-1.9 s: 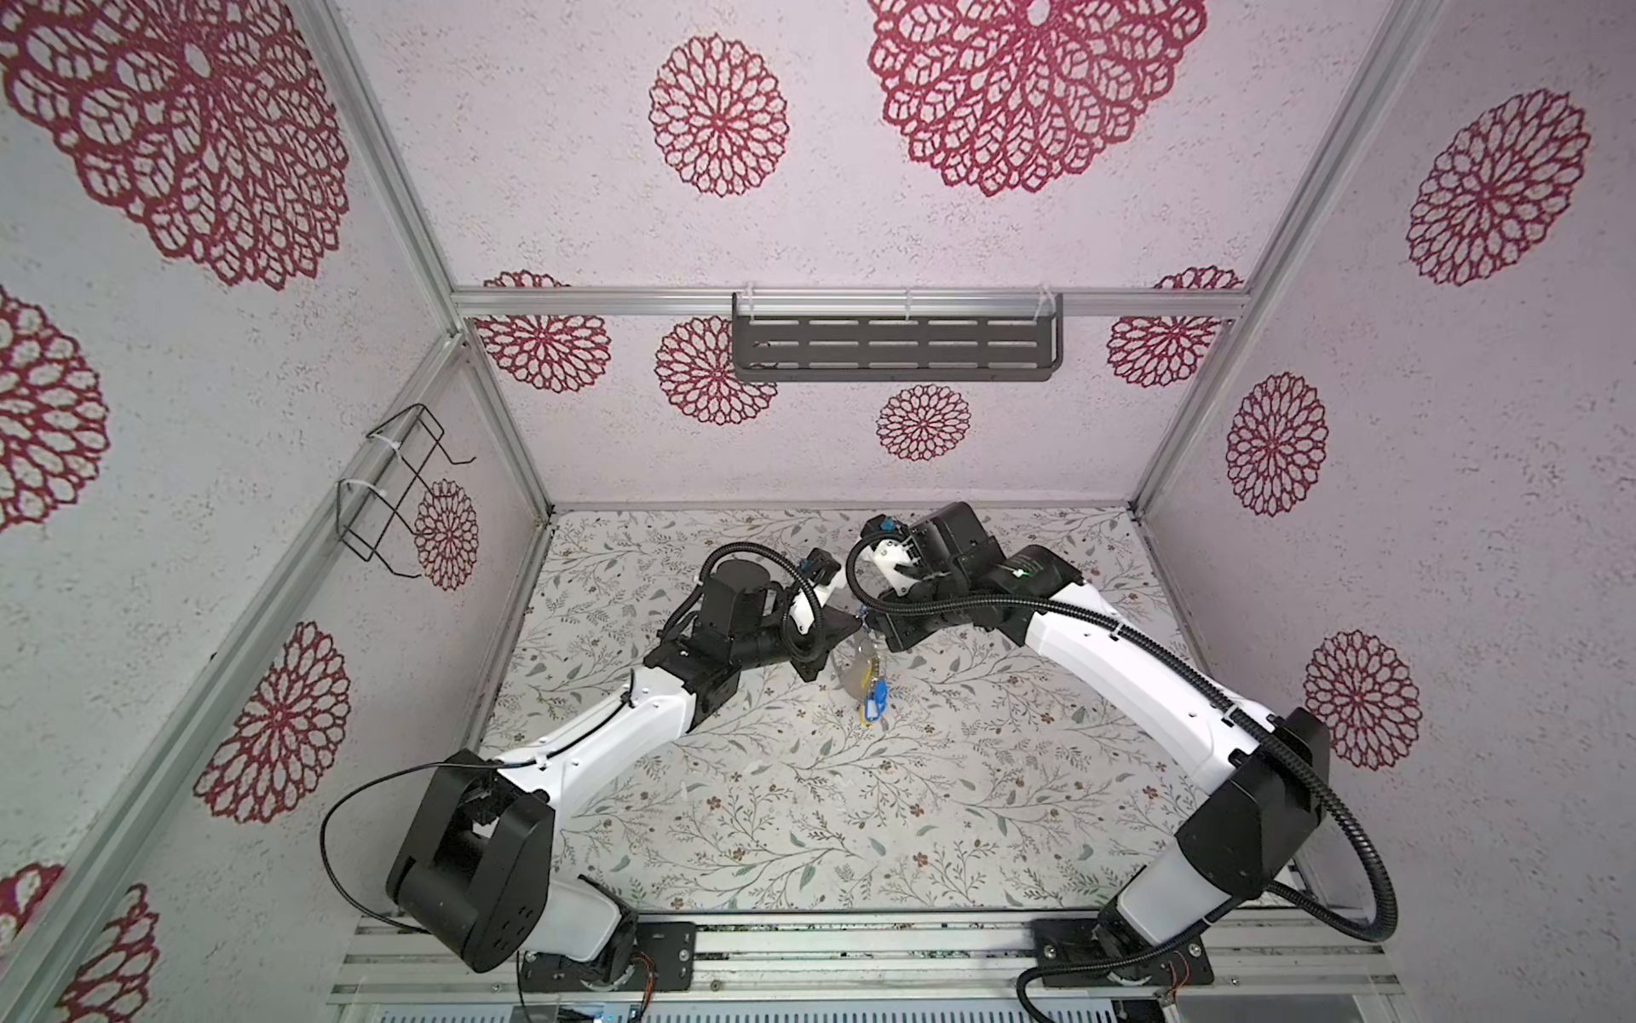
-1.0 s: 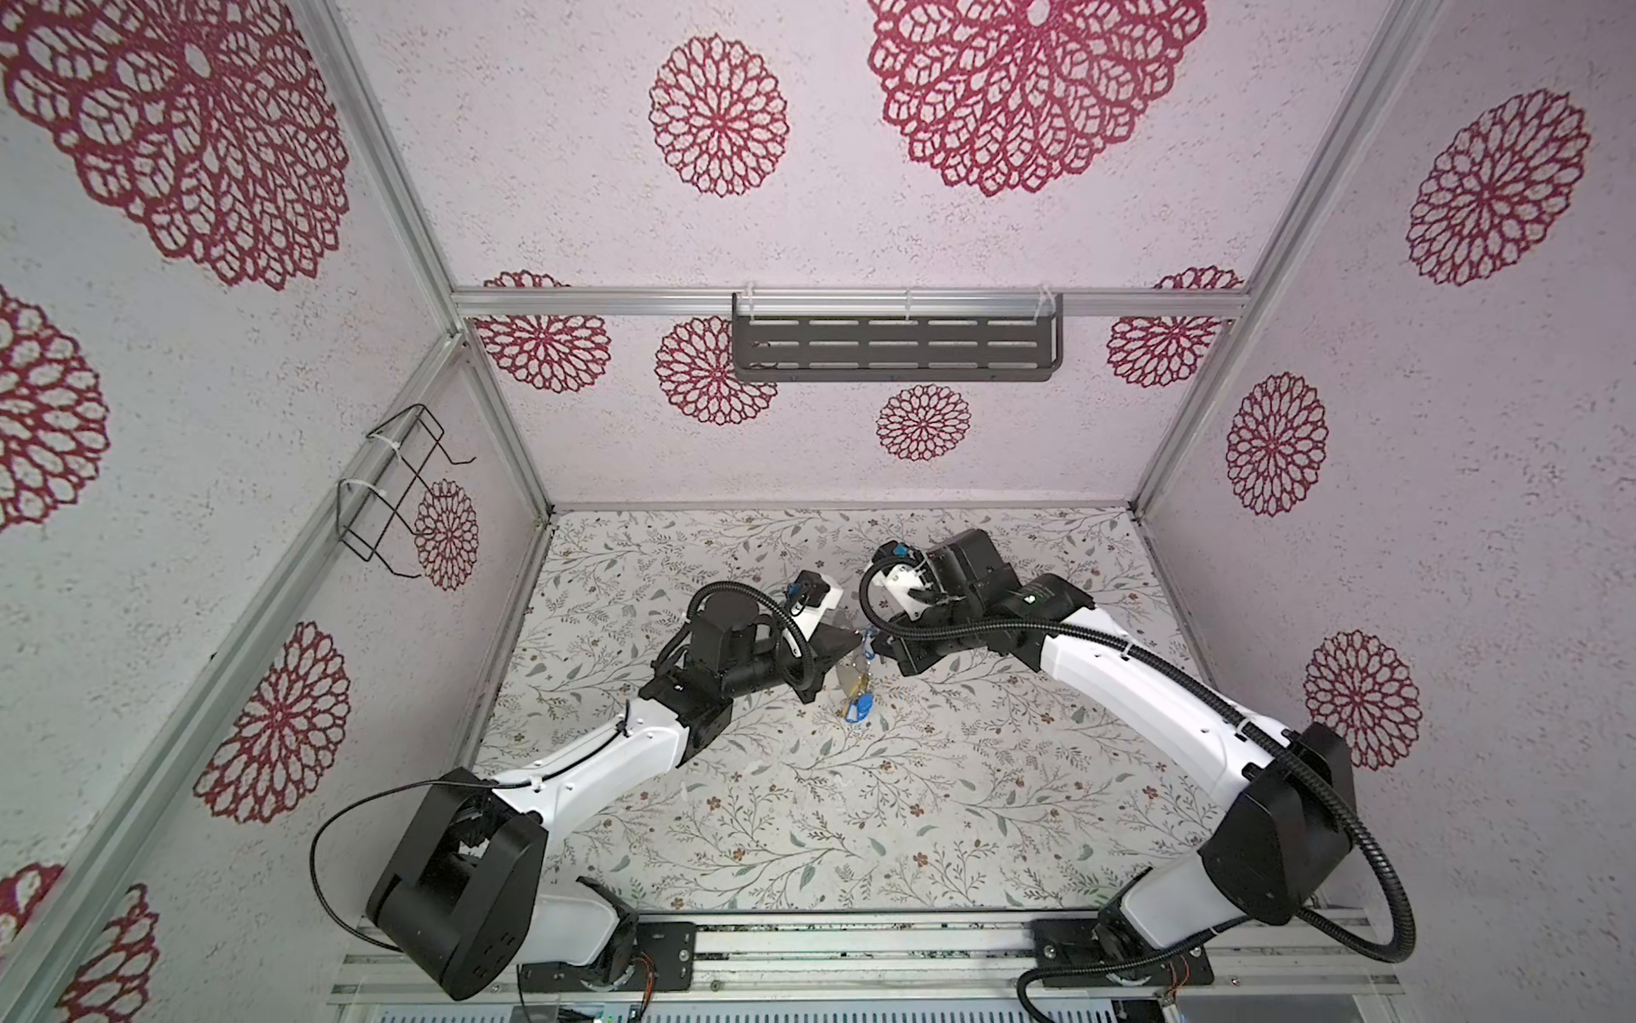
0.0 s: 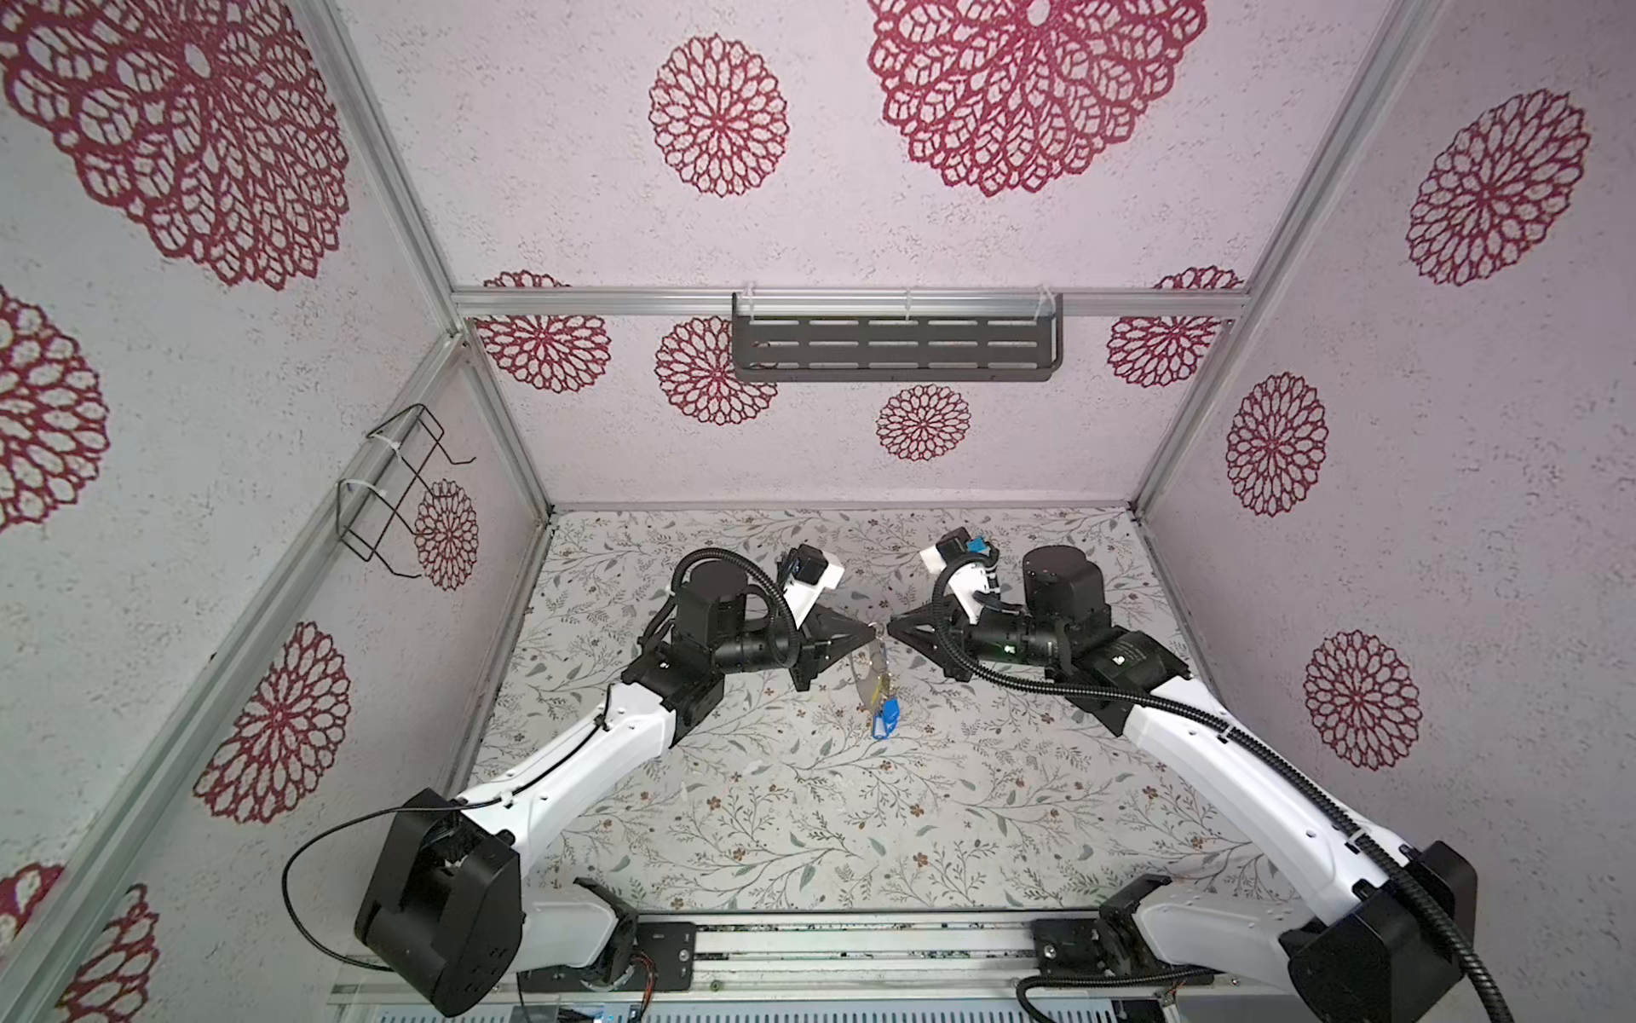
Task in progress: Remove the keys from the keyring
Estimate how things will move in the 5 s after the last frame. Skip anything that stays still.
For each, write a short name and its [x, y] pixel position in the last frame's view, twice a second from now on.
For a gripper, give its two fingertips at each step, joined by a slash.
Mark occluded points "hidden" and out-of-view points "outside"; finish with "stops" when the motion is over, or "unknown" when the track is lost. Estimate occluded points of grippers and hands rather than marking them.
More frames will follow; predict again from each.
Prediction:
metal keyring with blue and yellow tagged keys: [877, 683] [873, 681] [870, 679] [874, 678] [877, 673] [877, 665] [877, 654] [872, 635] [875, 626] [879, 618] [884, 610]
left gripper: [874, 627]/[874, 632] [872, 625]/[872, 630] [872, 624]/[872, 629] [873, 621]/[873, 626] [874, 612]/[874, 618] [866, 597]/[865, 605] [840, 575]/[838, 583] [833, 557]/[833, 565] [840, 546]/[840, 553] [853, 542]/[853, 549] [874, 547]/[874, 552]
right gripper: [887, 621]/[887, 629] [883, 620]/[883, 627] [879, 619]/[879, 627] [878, 616]/[878, 622] [881, 609]/[881, 614] [885, 602]/[885, 607] [892, 592]/[892, 600] [891, 580]/[891, 587] [887, 569]/[887, 575] [887, 558]/[886, 563] [891, 549]/[889, 554]

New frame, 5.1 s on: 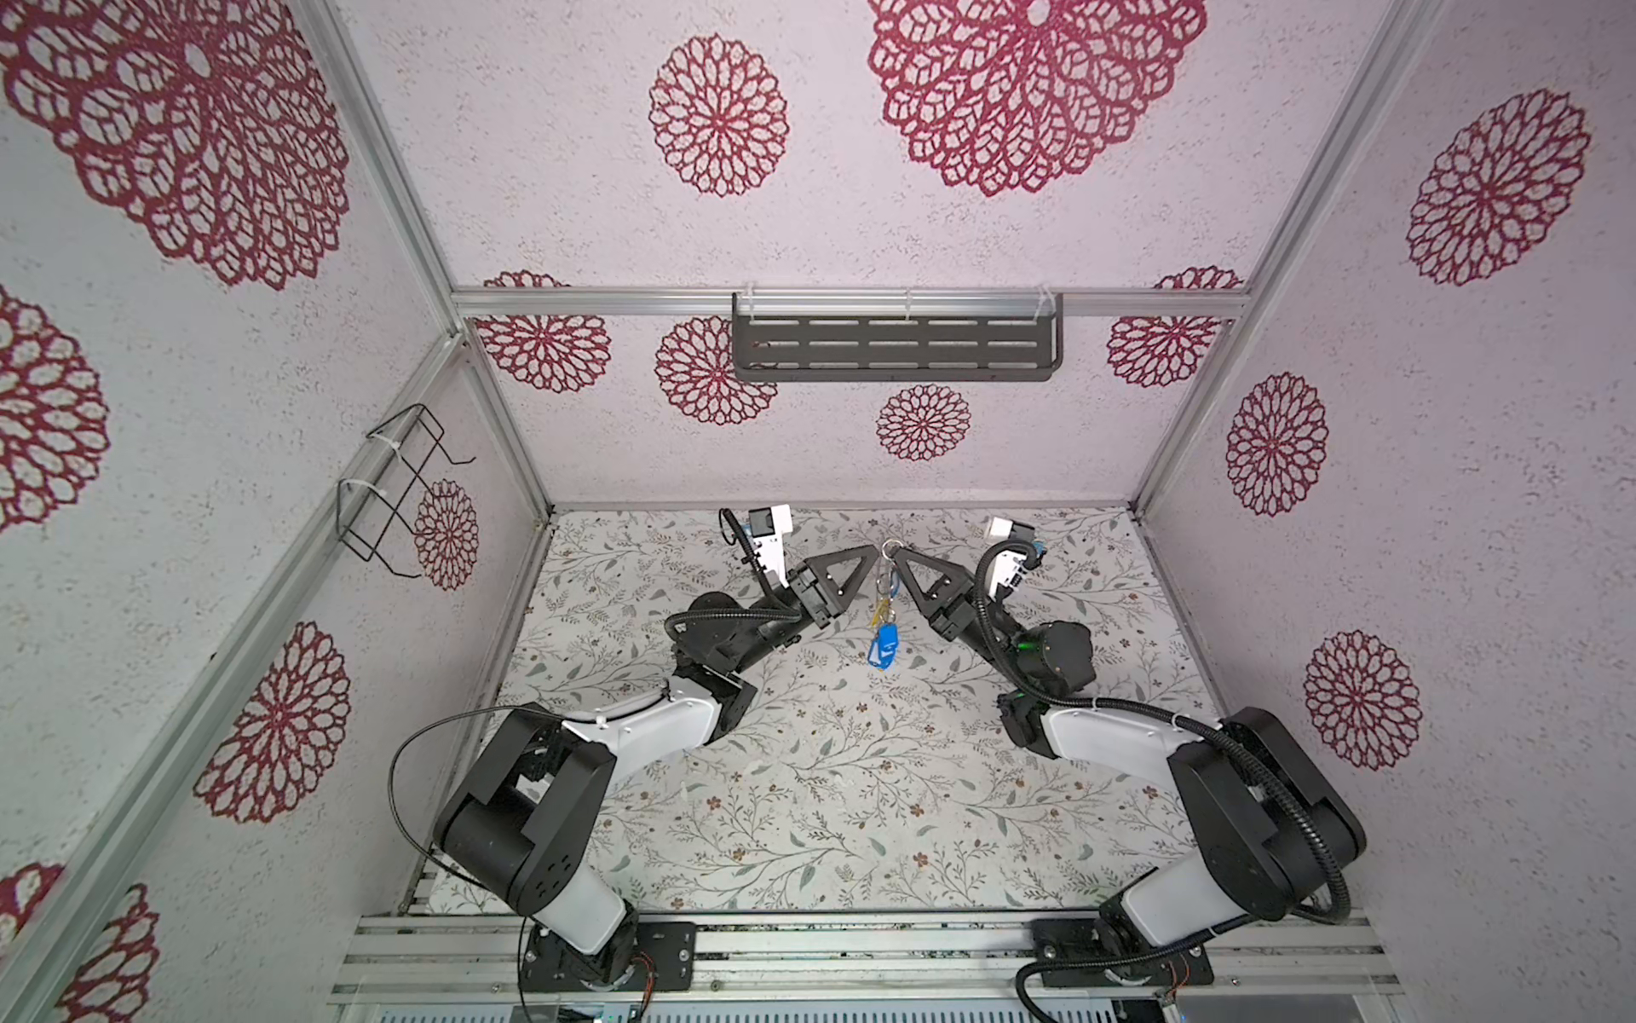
right gripper: [892, 547]/[889, 552] [891, 548]/[889, 553] [890, 549]/[888, 554] [889, 550]/[887, 555] [889, 550]/[887, 555] [889, 550]/[887, 555] [889, 550]/[887, 555] [889, 550]/[887, 555] [897, 551]/[893, 558] [915, 575]/[905, 588] [913, 586]/[903, 600]

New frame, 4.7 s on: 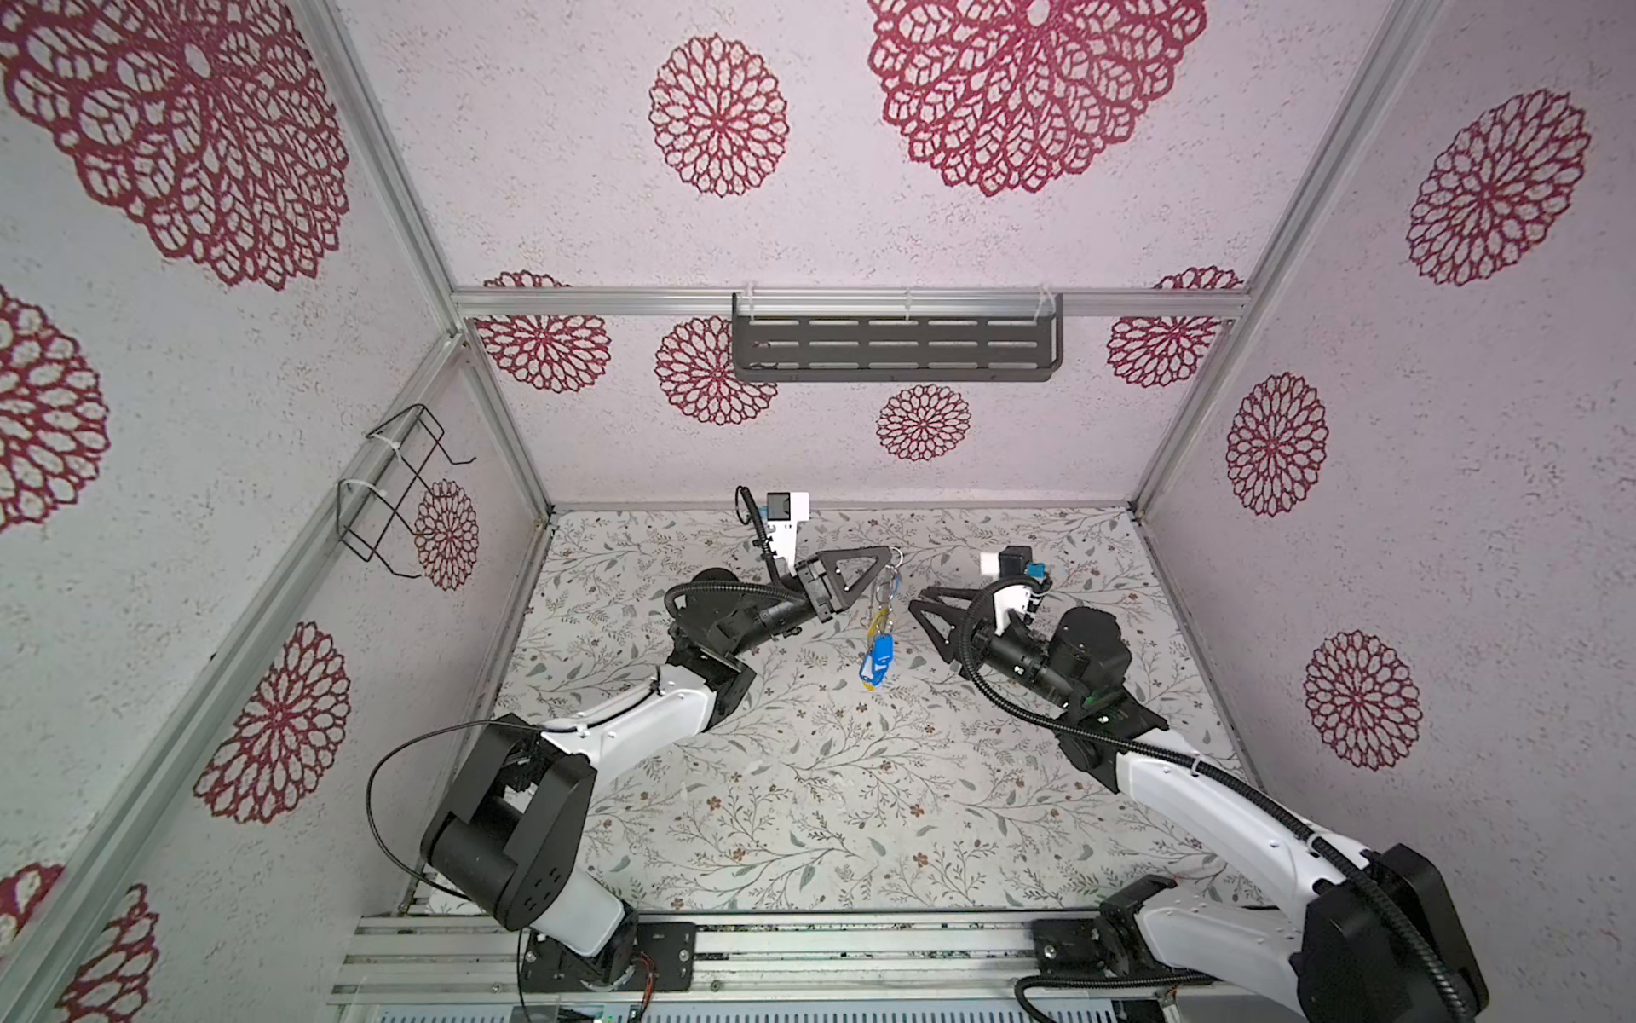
metal keyring with blue and yellow tagged keys: [879, 619] [874, 613] [873, 614] [889, 640] [887, 642] [879, 634] [892, 621] [889, 650] [871, 651] [853, 652] [847, 647]
left gripper: [892, 547]/[892, 552] [894, 550]/[894, 555] [895, 554]/[895, 559] [898, 569]/[898, 574] [897, 577]/[897, 582] [889, 573]/[889, 578] [884, 568]/[884, 573] [874, 591]/[874, 596] [861, 593]/[861, 598] [849, 595]/[849, 600] [848, 589]/[848, 594]
right gripper: [923, 591]/[910, 606] [906, 583]/[898, 597] [894, 577]/[890, 589] [910, 587]/[908, 594] [913, 582]/[911, 590] [900, 568]/[900, 575] [897, 565]/[897, 573] [887, 588]/[887, 596] [874, 590]/[875, 598] stops

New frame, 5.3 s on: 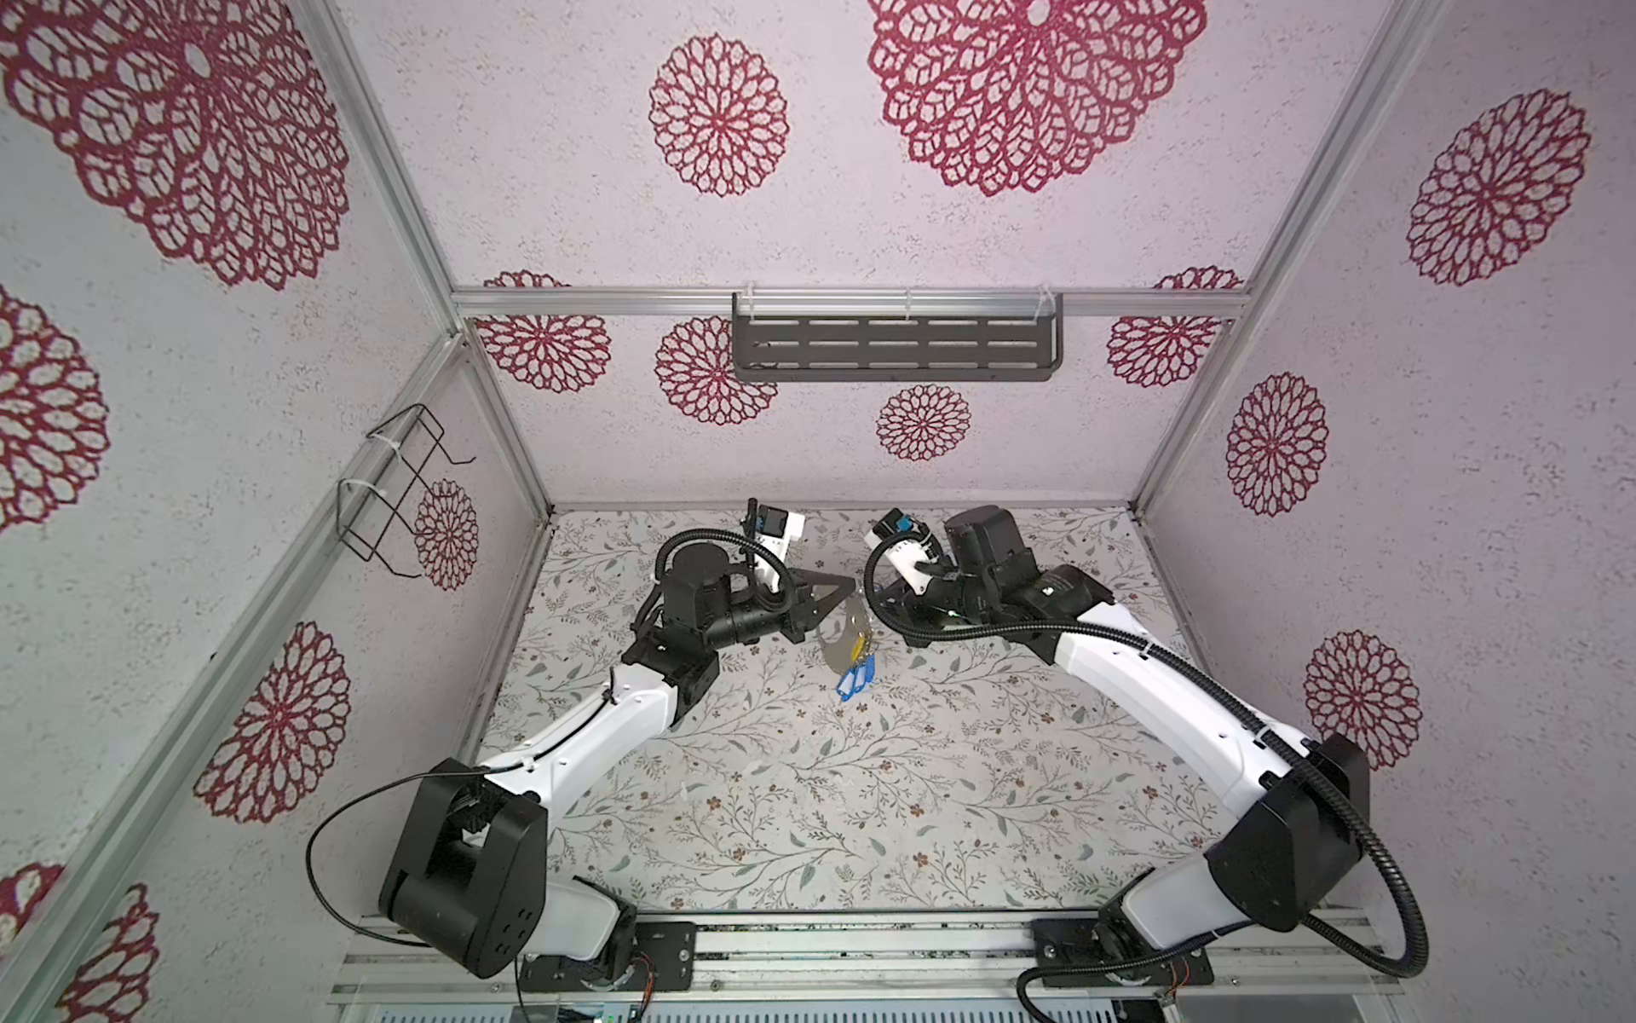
metal keyring with blue and yellow tagged keys: [849, 642] [869, 637] [874, 637] [874, 637] [879, 630] [877, 624] [881, 630] [880, 634] [883, 625] [883, 621] [899, 637]
left gripper: [854, 581]/[854, 586] [866, 578]/[866, 583] [864, 573]/[864, 578] [864, 575]/[864, 580] [874, 576]/[874, 581] [874, 566]/[874, 571] [874, 571]/[874, 576] [876, 575]/[876, 580] [882, 568]/[882, 573] [888, 565]/[888, 570] [900, 570]/[900, 575]
right gripper: [874, 596]/[877, 604] [892, 592]/[894, 599] [883, 570]/[886, 577] [878, 566]/[880, 574] [889, 569]/[892, 577] [889, 564]/[892, 572] [887, 569]/[890, 577] [894, 588]/[896, 596] [904, 587]/[905, 595] [906, 589]/[906, 597] [936, 579]/[934, 586]

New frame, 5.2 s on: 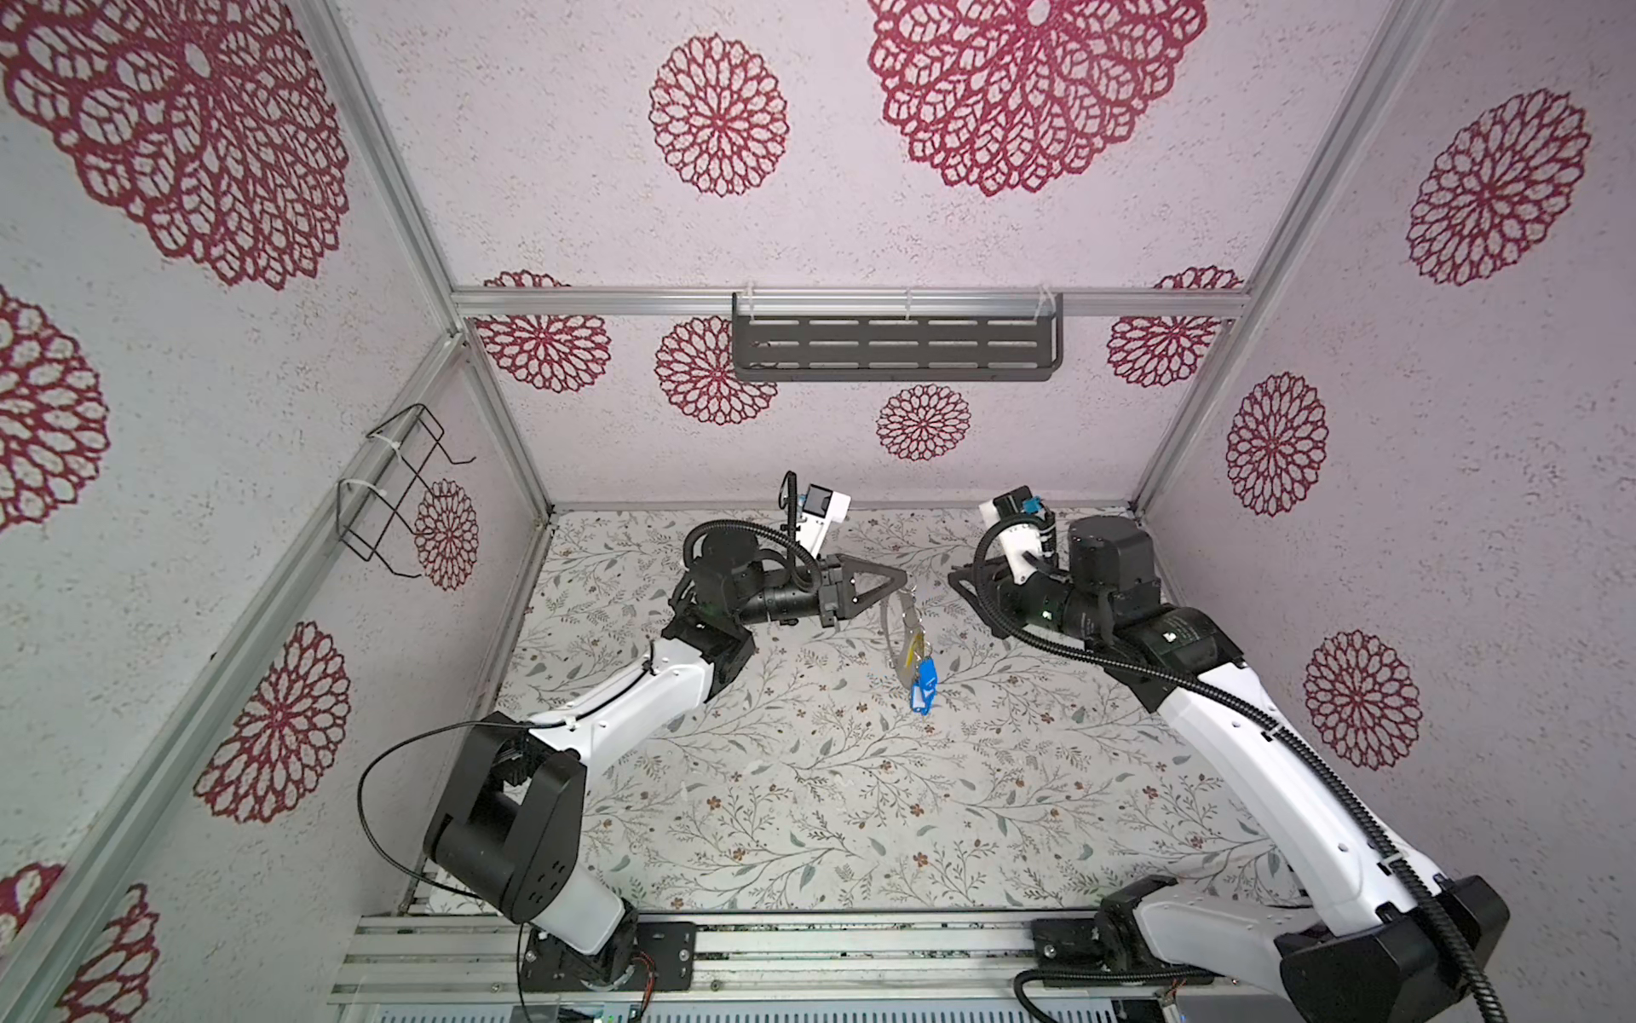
metal keyring with blue and yellow tagged keys: [907, 644] [903, 646] [899, 645] [898, 640] [897, 635] [892, 627] [897, 619] [907, 609] [896, 602] [884, 596] [883, 597]
left gripper: [905, 573]/[905, 578] [903, 576]/[903, 581] [902, 576]/[902, 581] [901, 571]/[901, 576] [900, 566]/[900, 571] [889, 560]/[889, 568] [877, 555]/[877, 563] [882, 547]/[882, 552] [890, 543]/[890, 549] stops
right gripper: [951, 573]/[948, 581] [929, 578]/[928, 585] [914, 579]/[914, 586] [911, 574]/[911, 581] [908, 569]/[908, 576] [907, 573]/[907, 581] [915, 560]/[915, 565] [923, 547]/[923, 555] [914, 542]/[913, 550] stops

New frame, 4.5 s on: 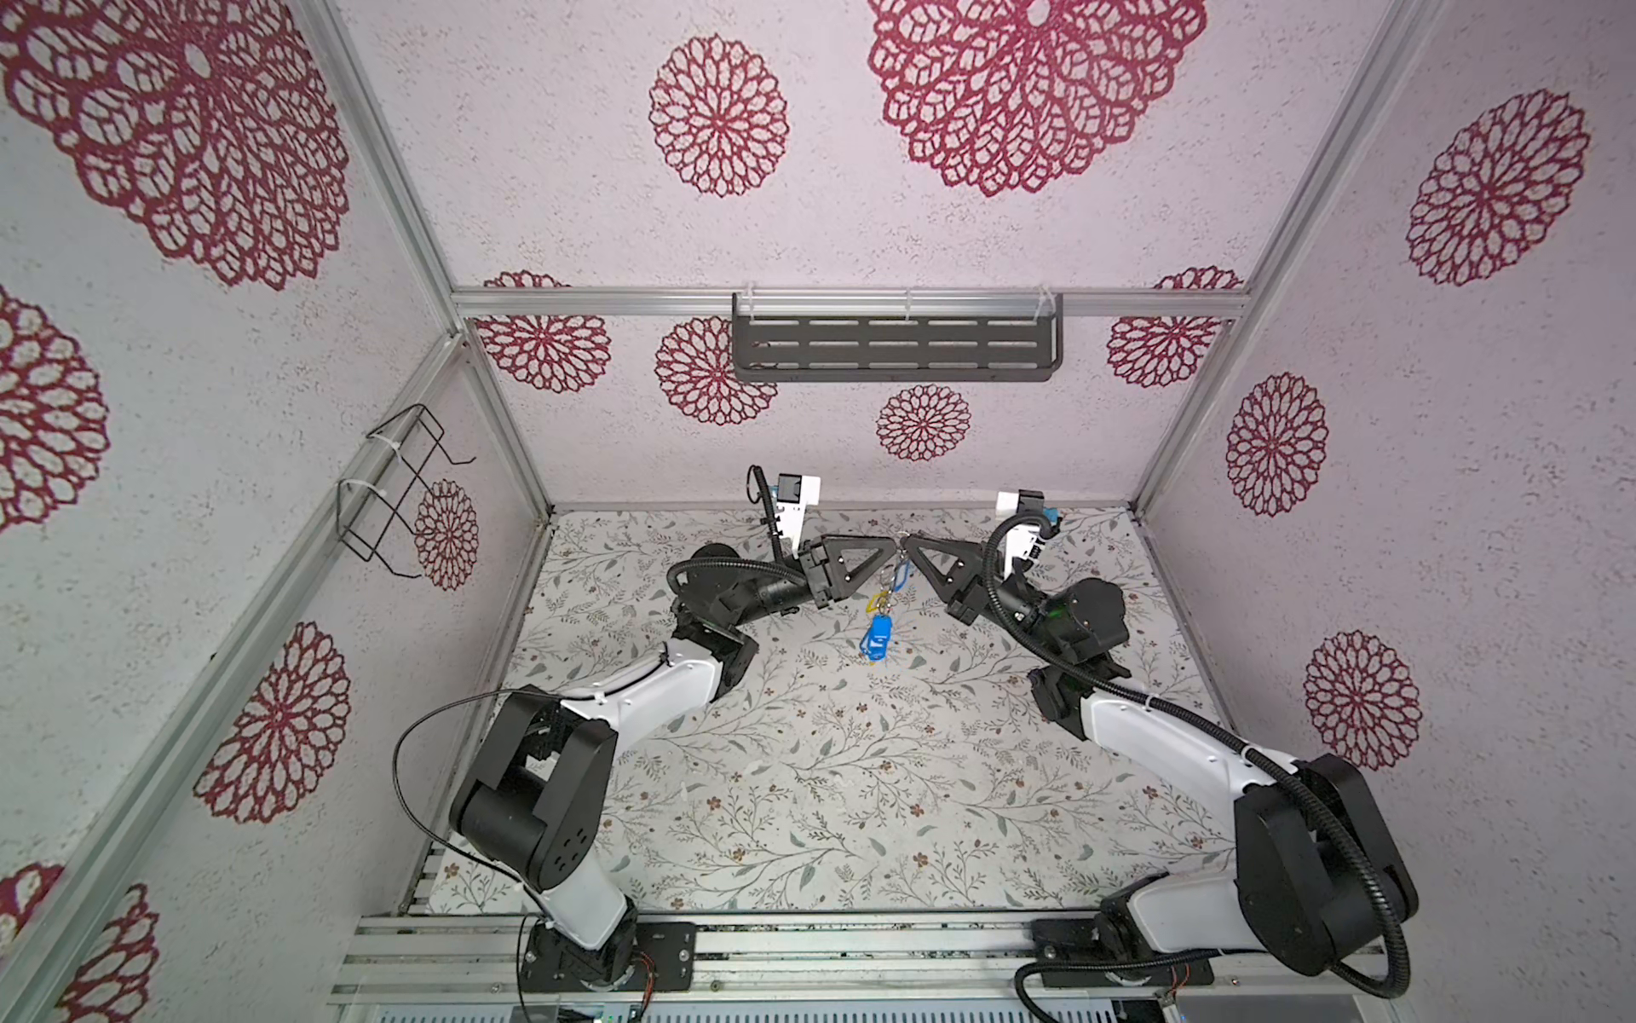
metal keyring with blue and yellow tagged keys: [884, 596] [883, 597] [881, 598] [878, 598] [879, 606] [881, 615] [870, 608] [863, 612] [910, 632] [889, 647] [869, 634]
left gripper: [897, 540]/[897, 545] [896, 539]/[896, 544] [895, 538]/[895, 543] [895, 537]/[895, 542] [897, 542]/[897, 547] [899, 549]/[899, 554] [902, 552]/[902, 557] [902, 552]/[902, 558] [910, 575]/[910, 581] [902, 578]/[902, 583] [882, 586]/[882, 591]
right gripper: [905, 537]/[902, 545] [903, 538]/[901, 545] [901, 539]/[901, 545] [900, 540]/[900, 545] [907, 559]/[900, 570] [916, 583]/[900, 602] [912, 568]/[892, 590] [898, 573]/[889, 586] [918, 593]/[915, 601] [913, 578]/[913, 586] [895, 583]/[895, 591]

